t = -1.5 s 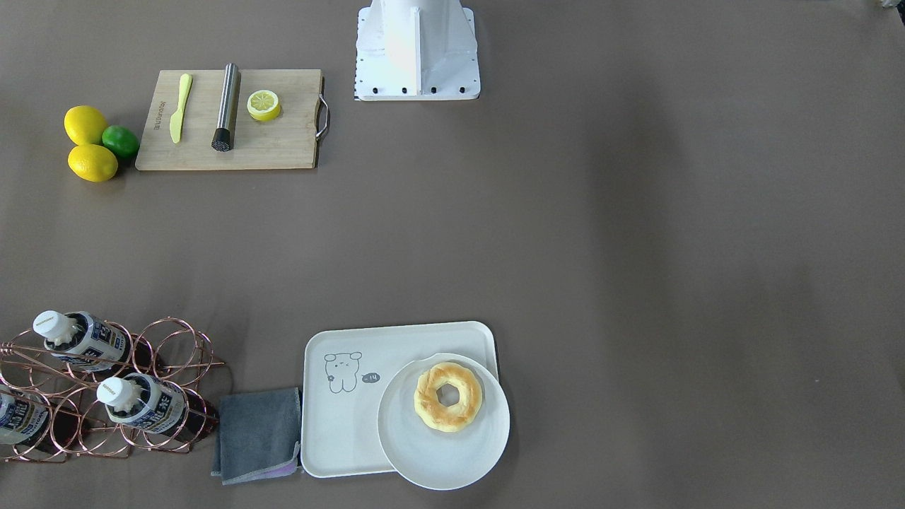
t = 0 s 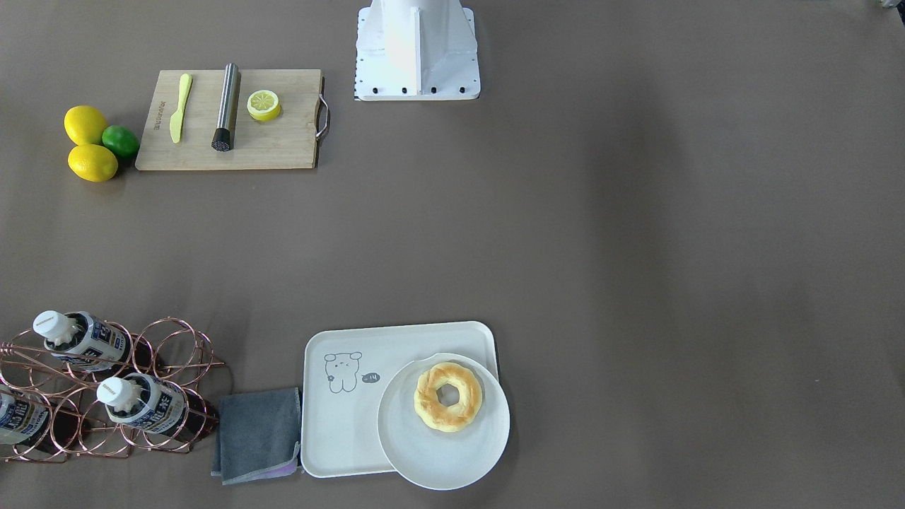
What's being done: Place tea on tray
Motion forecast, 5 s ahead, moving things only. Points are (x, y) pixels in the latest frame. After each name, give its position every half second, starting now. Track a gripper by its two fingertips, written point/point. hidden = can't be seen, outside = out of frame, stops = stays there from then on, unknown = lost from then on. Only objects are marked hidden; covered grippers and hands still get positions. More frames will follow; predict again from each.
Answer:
robot's right gripper: outside outside outside outside (73, 243)/(1, 257) (84, 276)/(13, 287) (84, 313)/(22, 322) (82, 320)/(30, 328) (77, 322)/(30, 329) (76, 324)/(36, 330) (70, 326)/(44, 330)

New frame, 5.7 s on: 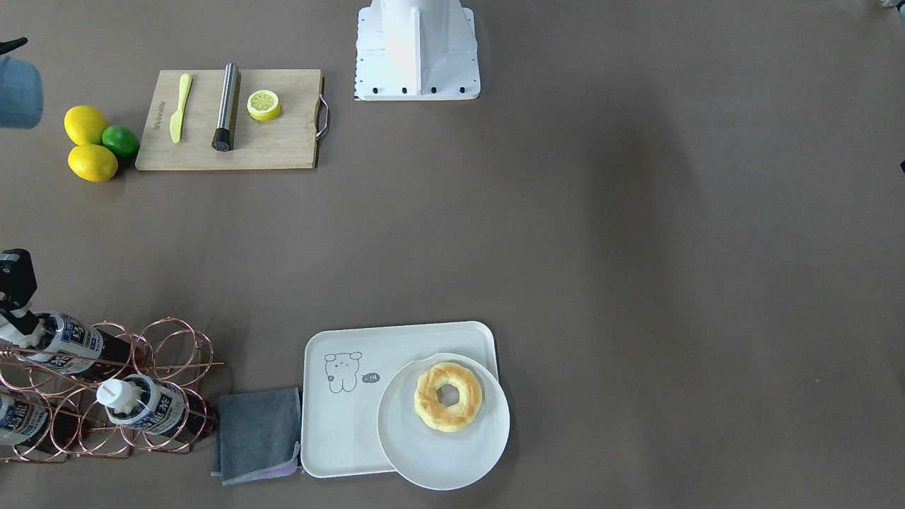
tea bottle with white cap: (75, 345) (87, 316) (99, 288) (246, 252) (373, 224) (405, 218) (432, 212) stops
robot's left gripper: outside outside/(904, 170) outside/(903, 170) outside/(900, 171) outside/(897, 170) outside/(895, 169) outside/(895, 169) outside/(892, 170) outside/(891, 170) outside/(870, 179) (753, 220)/(697, 201)
robot's right gripper: (34, 330)/(7, 334) outside (13, 257)/outside (225, 235)/(198, 237) (388, 187)/(363, 186) (441, 175)/(419, 175) (440, 181)/(419, 181) (440, 182)/(419, 181) (445, 185)/(407, 185) (440, 191)/(378, 192) (347, 214)/(281, 219)

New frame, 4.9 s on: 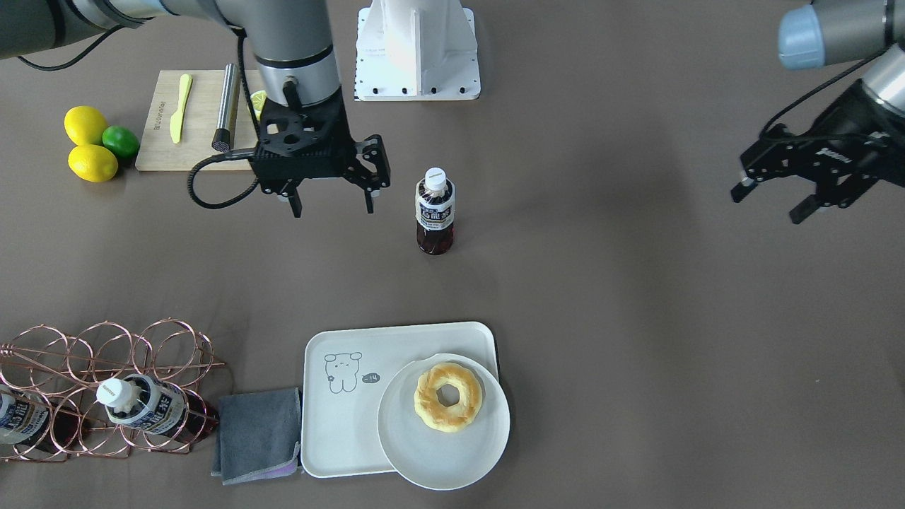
tea bottle with white cap: (434, 213) (434, 213) (434, 213) (434, 213) (434, 213) (434, 213) (434, 213) (434, 213) (430, 213) (422, 211) (407, 216)
robot's left gripper: (794, 218)/(739, 198) (610, 215)/(552, 201) (504, 183)/(445, 175) (480, 174)/(421, 167) (475, 176)/(417, 171) (467, 175)/(413, 171) (462, 176)/(413, 173) (457, 178)/(410, 175) (453, 183)/(413, 181) (446, 184)/(416, 182) (423, 177)/(401, 175)
robot's right gripper: (371, 208)/(305, 212) (247, 238)/(181, 248) (130, 247)/(62, 261) (84, 239)/(18, 255) stops

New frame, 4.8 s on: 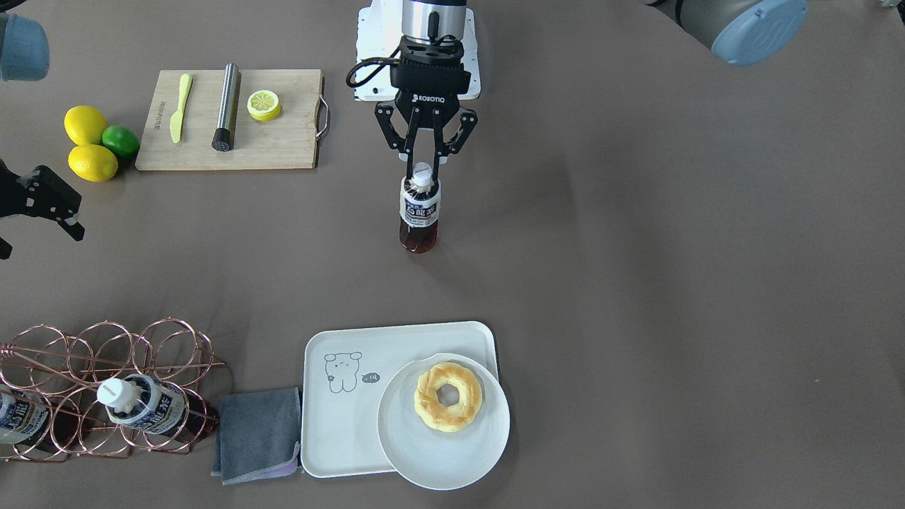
tea bottle with white cap: (419, 211) (393, 221) (371, 285) (349, 352) (335, 381) (328, 381) (320, 380) (328, 382) (337, 383) stops
robot's left gripper: (433, 180)/(412, 178) (408, 185)/(384, 184) (350, 266)/(322, 269) (333, 343)/(304, 348) (343, 372)/(316, 377) (335, 371)/(309, 375) (315, 362)/(288, 365) (319, 363)/(293, 365) (331, 367)/(305, 369) (334, 369)/(282, 371) (364, 353)/(282, 350)
robot's right gripper: (80, 237)/(13, 254) (80, 237)/(14, 253) (76, 236)/(9, 252) (26, 232)/outside outside outside stops

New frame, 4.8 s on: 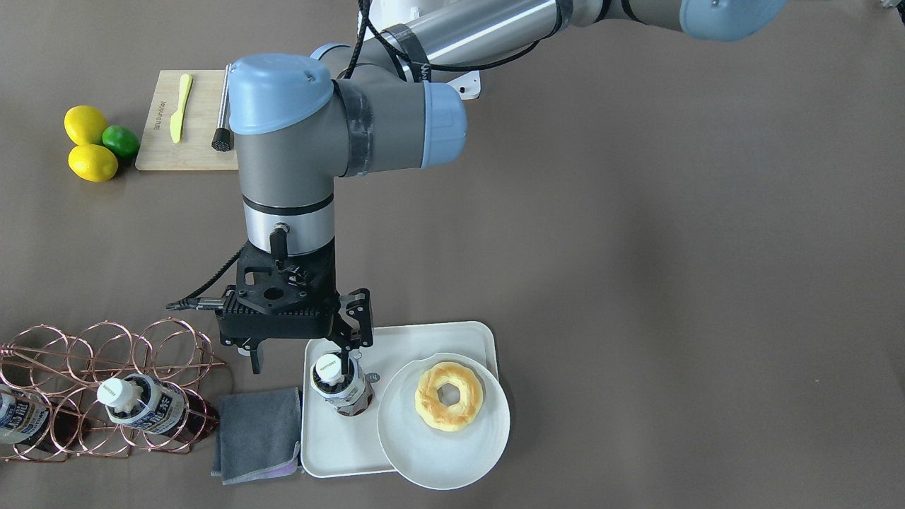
robot's left gripper: (344, 370)/(265, 370) (426, 301)/(344, 295) (644, 234)/(567, 224) outside/(833, 209) outside/(898, 167) outside stops

